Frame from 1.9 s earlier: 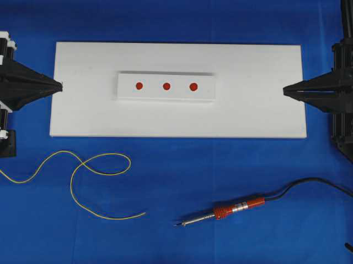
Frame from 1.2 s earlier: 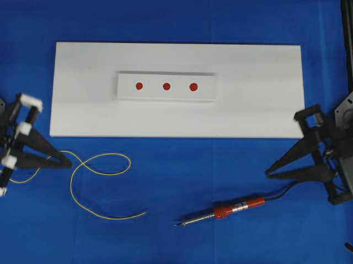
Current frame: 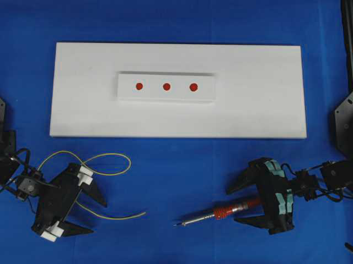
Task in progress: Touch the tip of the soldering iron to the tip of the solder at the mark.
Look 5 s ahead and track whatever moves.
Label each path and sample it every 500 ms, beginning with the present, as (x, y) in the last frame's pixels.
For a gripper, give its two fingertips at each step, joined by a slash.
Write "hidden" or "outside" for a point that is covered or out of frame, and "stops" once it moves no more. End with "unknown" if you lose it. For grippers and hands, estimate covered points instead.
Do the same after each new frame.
red-handled soldering iron: (223, 212) (225, 209) (227, 206) (229, 203) (224, 179) (220, 128) (221, 96) (223, 85) (224, 81) (221, 79) (201, 79)
yellow solder wire: (80, 179) (80, 179) (80, 179) (80, 179) (78, 170) (77, 144) (76, 130) stops
robot's left gripper: (104, 205)/(88, 235) (105, 218)/(101, 224) (107, 215)/(105, 218) (100, 218)/(99, 221) (93, 202)/(92, 205) (108, 129)/(108, 132) (109, 85)/(110, 88) (110, 93)/(111, 96) (113, 104)/(114, 107) stops
robot's right gripper: (238, 224)/(231, 190) (233, 211)/(230, 201) (232, 208)/(231, 204) (238, 205)/(237, 200) (234, 190)/(233, 185) (226, 131)/(226, 126) (230, 92)/(231, 88) (230, 90)/(232, 86) (231, 87)/(232, 83) (229, 86)/(230, 82) (207, 83)/(209, 78)

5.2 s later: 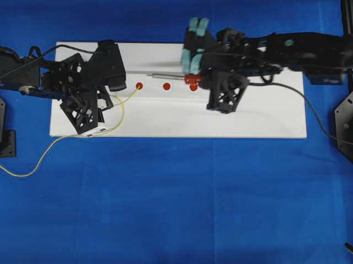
red-handled soldering iron: (193, 79) (186, 87) (186, 88) (186, 88) (186, 89) (186, 89) (186, 89) (186, 89) (191, 84) (211, 78) (217, 78)
yellow solder wire: (76, 128) (76, 128) (76, 128) (76, 128) (76, 128) (76, 128) (74, 127) (70, 126) (68, 126) (68, 126) (74, 126)
robot's left gripper: (112, 105)/(113, 107) (112, 104)/(113, 107) (112, 104)/(113, 107) (112, 104)/(113, 107) (112, 104)/(113, 107) (112, 104)/(113, 107) (112, 104)/(113, 107) (97, 99)/(97, 102) (87, 101)/(88, 104) (87, 101)/(88, 104) (115, 99)/(116, 102)
robot's right gripper: (199, 85)/(200, 80) (192, 92)/(193, 88) (192, 92)/(193, 88) (192, 93)/(193, 89) (192, 94)/(193, 89) (192, 93)/(193, 89) (192, 94)/(193, 89) (192, 94)/(193, 89) (193, 90)/(194, 86) (223, 85)/(224, 80) (225, 84)/(226, 80)

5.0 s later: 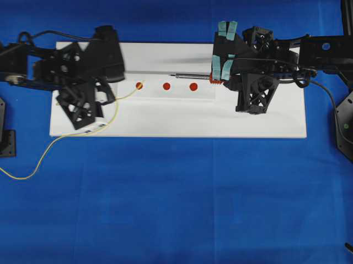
red-handled soldering iron: (217, 78) (217, 78) (216, 80) (215, 82) (213, 84) stops
yellow solder wire: (74, 126) (82, 125) stops
robot's left gripper: (117, 99)/(118, 102) (141, 102)/(142, 105) (144, 103)/(145, 106) stops
robot's right gripper: (225, 84)/(226, 80) (225, 84)/(226, 79) (227, 85)/(228, 80) (225, 87)/(226, 83) (220, 91)/(221, 86) stops

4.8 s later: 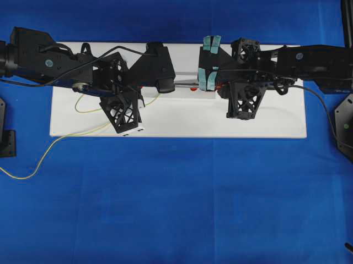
red-handled soldering iron: (211, 86) (211, 86) (211, 86) (216, 83) (237, 81) (248, 81) (254, 79) (254, 79) (251, 83) (242, 85) (239, 87)
yellow solder wire: (83, 126) (83, 126) (77, 124) (75, 124) (80, 123) (91, 123) (97, 126) stops
robot's left gripper: (143, 105)/(144, 108) (143, 105)/(143, 108) (121, 98)/(121, 101) (116, 96)/(117, 99) (118, 96)/(118, 99) (147, 93)/(148, 96) (176, 105)/(177, 108) stops
robot's right gripper: (219, 92)/(220, 87) (219, 92)/(220, 87) (219, 92)/(220, 87) (224, 89)/(225, 84) (258, 88)/(259, 83) (260, 88)/(261, 83) (263, 85)/(264, 80) (263, 85)/(264, 80) (257, 89)/(258, 84) (247, 91)/(248, 87) (246, 93)/(247, 88)

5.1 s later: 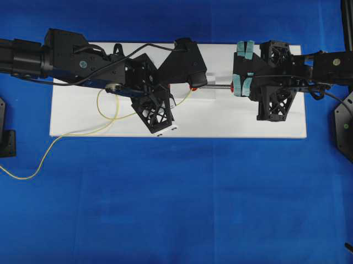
red-handled soldering iron: (238, 87) (238, 87) (238, 87) (238, 87) (238, 87) (238, 87) (240, 84) (249, 112) (258, 140) (256, 169) (238, 197)
yellow solder wire: (97, 126) (97, 126) (97, 126) (97, 126) (96, 126) (89, 123) (81, 122) (81, 137) (81, 151) (81, 164) (80, 174)
robot's left gripper: (174, 105)/(175, 108) (173, 105)/(174, 108) (173, 105)/(174, 107) (173, 105)/(174, 107) (173, 104)/(174, 107) (153, 98)/(154, 101) (132, 96)/(133, 99) (125, 95)/(126, 98) (124, 122)/(125, 125) (111, 197)/(110, 200) (108, 218)/(107, 221)
robot's right gripper: (246, 93)/(247, 88) (247, 93)/(247, 88) (246, 93)/(247, 88) (247, 93)/(247, 88) (246, 93)/(247, 88) (246, 93)/(247, 88) (248, 89)/(249, 85) (278, 83)/(279, 78) (272, 114)/(272, 109) (263, 182)/(261, 177) (244, 206)/(243, 202)

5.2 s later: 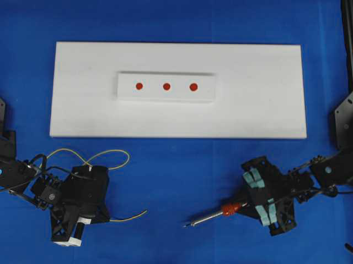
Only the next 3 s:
robot's left gripper: (108, 218)/(107, 221) (111, 204)/(103, 236) (104, 173)/(96, 207) (77, 102)/(71, 139) (42, 79)/(40, 114) (42, 84)/(40, 118) (42, 86)/(40, 120)
robot's right gripper: (239, 211)/(238, 206) (242, 229)/(231, 194) (255, 193)/(245, 155) (290, 116)/(290, 73) (285, 106)/(288, 68) (282, 117)/(283, 84) (282, 117)/(284, 83)

